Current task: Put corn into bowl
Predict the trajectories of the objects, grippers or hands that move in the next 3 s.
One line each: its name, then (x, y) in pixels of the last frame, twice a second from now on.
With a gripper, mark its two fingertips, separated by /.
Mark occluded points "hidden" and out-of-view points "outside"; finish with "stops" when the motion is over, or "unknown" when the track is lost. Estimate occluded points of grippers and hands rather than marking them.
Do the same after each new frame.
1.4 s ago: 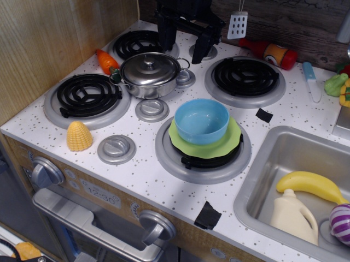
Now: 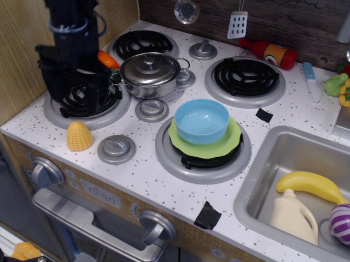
yellow toy corn: (79, 137) (79, 137) (81, 140) (85, 137) (94, 115) (137, 95) (196, 95)
black robot gripper: (58, 100)/(93, 111) (63, 118)/(95, 129) (63, 137)/(94, 148) (67, 136)/(91, 145) (77, 116)/(100, 123) (119, 97)/(147, 103) (177, 100)/(209, 103)

